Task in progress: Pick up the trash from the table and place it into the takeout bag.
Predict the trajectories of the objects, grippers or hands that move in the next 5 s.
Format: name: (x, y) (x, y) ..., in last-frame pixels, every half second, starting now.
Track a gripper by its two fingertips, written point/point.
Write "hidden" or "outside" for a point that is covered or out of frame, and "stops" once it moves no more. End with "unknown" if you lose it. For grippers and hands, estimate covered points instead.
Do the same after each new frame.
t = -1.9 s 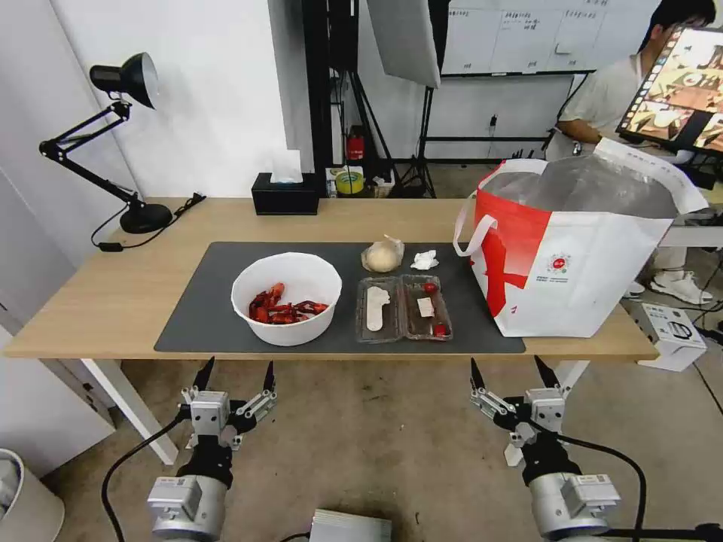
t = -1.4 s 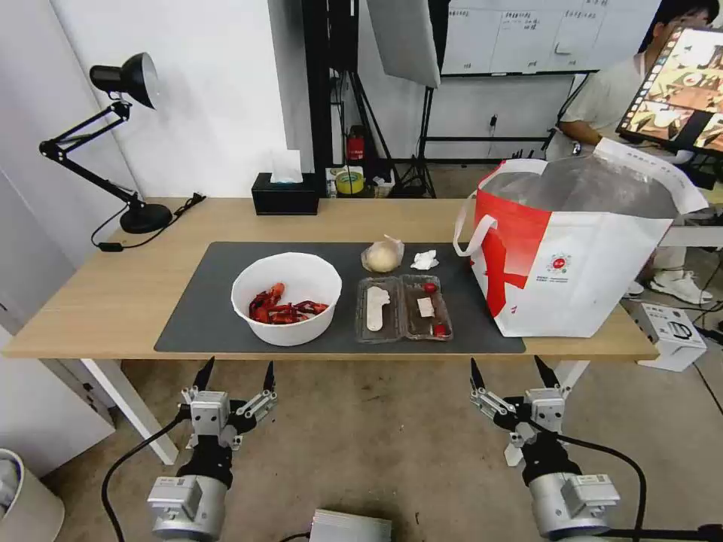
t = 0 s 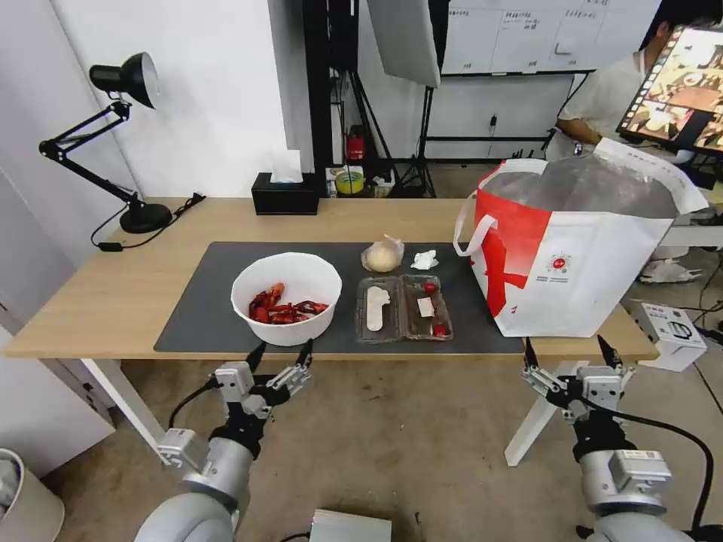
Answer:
robot's left gripper: (264, 345)/(311, 341) (319, 356)/(358, 348) (368, 344)/(399, 324) (384, 351)/(412, 325) (393, 346)/(416, 314) (401, 347)/(425, 317) (382, 336)/(405, 307) (379, 333)/(402, 304) (375, 325)/(398, 296) (373, 300)/(398, 273) (397, 289)/(426, 264)
robot's right gripper: (599, 340)/(528, 341) (593, 336)/(524, 343) (608, 345)/(537, 351) (615, 351)/(543, 356) (614, 353)/(544, 356) (613, 358)/(545, 361) (614, 357)/(545, 359) (610, 360)/(543, 362) (607, 360)/(541, 362) stops

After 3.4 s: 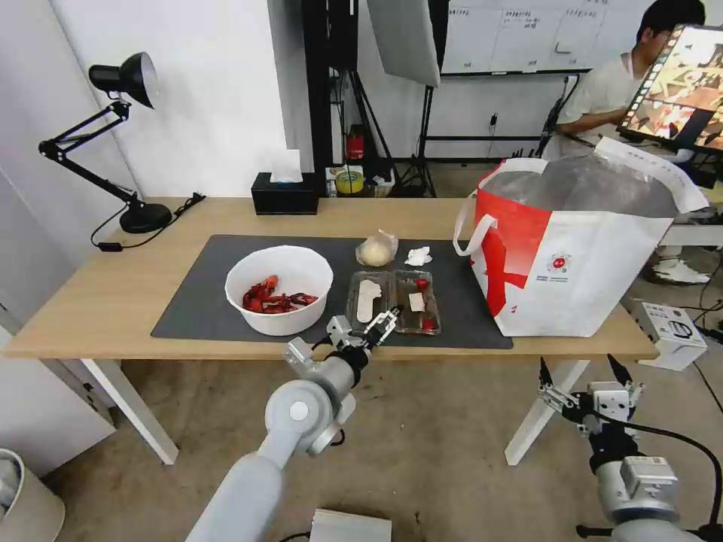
clear plastic clamshell box: (392, 303) (395, 302) (399, 302) (402, 302) (405, 301) (408, 301) (412, 301) stops
robot's left gripper: (379, 335)/(402, 306) (375, 325)/(398, 296) (372, 311)/(396, 283) (384, 288)/(410, 262) (394, 292)/(425, 279) (392, 296)/(403, 297) (399, 300)/(399, 300) (404, 301)/(404, 301) (410, 300)/(410, 300) (412, 312)/(412, 312) (413, 316)/(414, 317)
robot's right gripper: (610, 359)/(543, 361) (607, 360)/(541, 362) (606, 359)/(541, 361) (605, 360)/(540, 362) (597, 354)/(535, 355) (564, 331)/(512, 325) (533, 326)/(493, 310) (500, 323)/(468, 301) (470, 315)/(442, 291) (457, 303)/(429, 279) (447, 299)/(420, 275)

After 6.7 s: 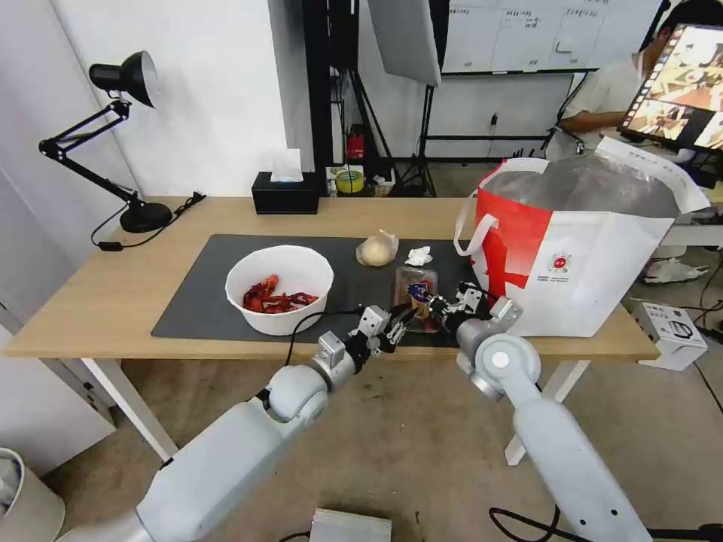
clear plastic clamshell box: (416, 300) (413, 303) (410, 305) (425, 306) (449, 295) (507, 229) (565, 163) (608, 116) (592, 149) (577, 182) hidden
robot's left gripper: (410, 304)/(418, 310) (352, 291)/(383, 307) (288, 307)/(334, 318) (260, 312)/(307, 318) (217, 330)/(267, 329) stops
robot's right gripper: (425, 296)/(425, 296) (423, 299)/(423, 299) (419, 297)/(419, 297) (434, 295)/(434, 295) (448, 295)/(447, 295) (490, 248)/(490, 248) (590, 132)/(590, 132) (630, 102)/(629, 102) (593, 175)/(593, 174) (590, 185)/(584, 169) (600, 148)/(573, 119)

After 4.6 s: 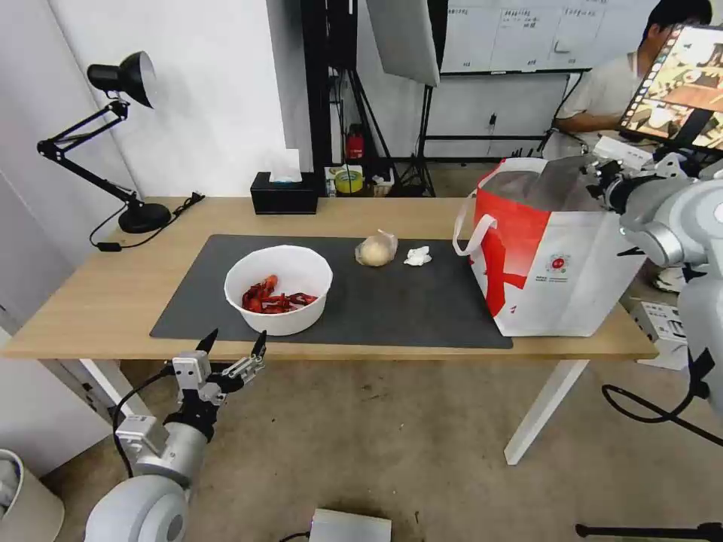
robot's left gripper: (215, 333)/(266, 333) (211, 333)/(261, 333) (199, 336)/(250, 334) (196, 341)/(248, 342) (204, 345)/(256, 345) (213, 349)/(264, 351) (211, 350)/(262, 352) (210, 351)/(262, 352) (209, 352)/(261, 352) (204, 348)/(256, 348) (195, 343)/(249, 340)
robot's right gripper: (592, 184)/(583, 164) (592, 152)/(555, 127) (538, 227)/(488, 223) (525, 277)/(470, 283) (528, 325)/(472, 326) (514, 350)/(459, 351) (506, 355)/(452, 357) (484, 345)/(433, 349) (448, 305)/(402, 312) (431, 259)/(389, 265) (437, 233)/(396, 237)

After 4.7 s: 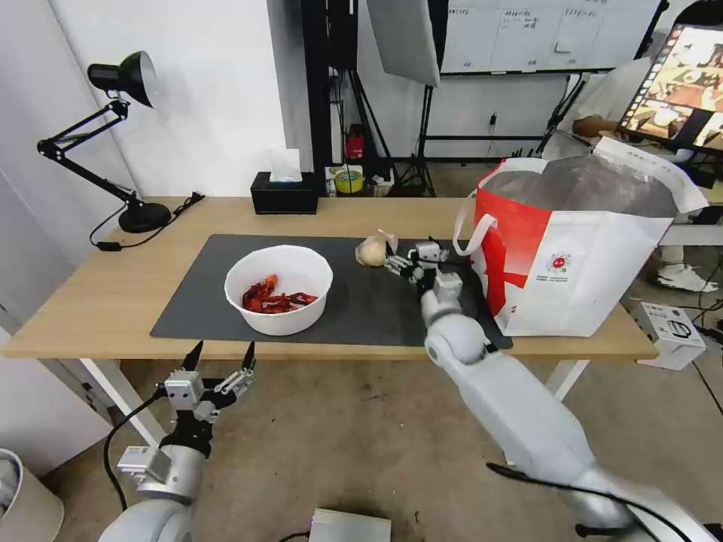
crumpled white tissue: (418, 256) (418, 256) (418, 256) (419, 256) (420, 256) (417, 255) (409, 253) (412, 256) (470, 260) (562, 201) (566, 187)
robot's left gripper: (200, 344)/(253, 343) (193, 344)/(247, 341) (192, 347)/(246, 344) (195, 345)/(248, 343) (198, 345)/(251, 343) (197, 346)/(249, 343) (193, 345)/(245, 343) (192, 346)/(244, 345) (200, 355)/(252, 355) (208, 365)/(260, 366) (215, 358)/(267, 359)
robot's right gripper: (429, 236)/(387, 241) (447, 234)/(406, 237) (447, 249)/(409, 251) (443, 254)/(409, 255) (432, 254)/(419, 254) (424, 252)/(423, 252) (407, 245)/(407, 245) (404, 252)/(404, 252) (457, 272)/(457, 272) (599, 158)/(599, 158) (588, 141)/(588, 141)

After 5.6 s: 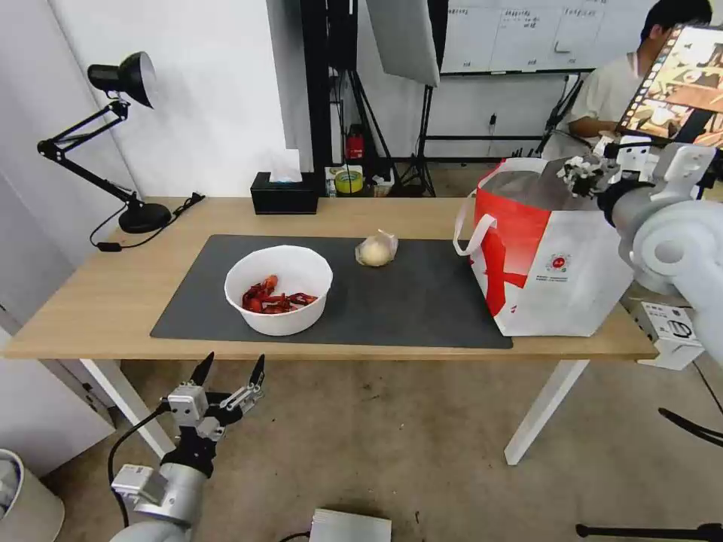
robot's left gripper: (211, 357)/(263, 358) (206, 360)/(259, 361) (193, 366)/(248, 366) (190, 369)/(245, 367) (193, 372)/(248, 370) (193, 371)/(248, 371) (210, 373)/(264, 378) (205, 374)/(261, 378) (203, 375)/(259, 378) (198, 377)/(255, 379) (193, 384)/(250, 385)
robot's right gripper: (587, 169)/(568, 167) (597, 178)/(552, 172) (545, 172)/(492, 173) (524, 219)/(468, 232) (550, 301)/(491, 309) (531, 343)/(471, 350) (519, 354)/(459, 364) (507, 366)/(449, 378) (501, 370)/(445, 378) (485, 350)/(436, 355) (458, 287)/(414, 292)

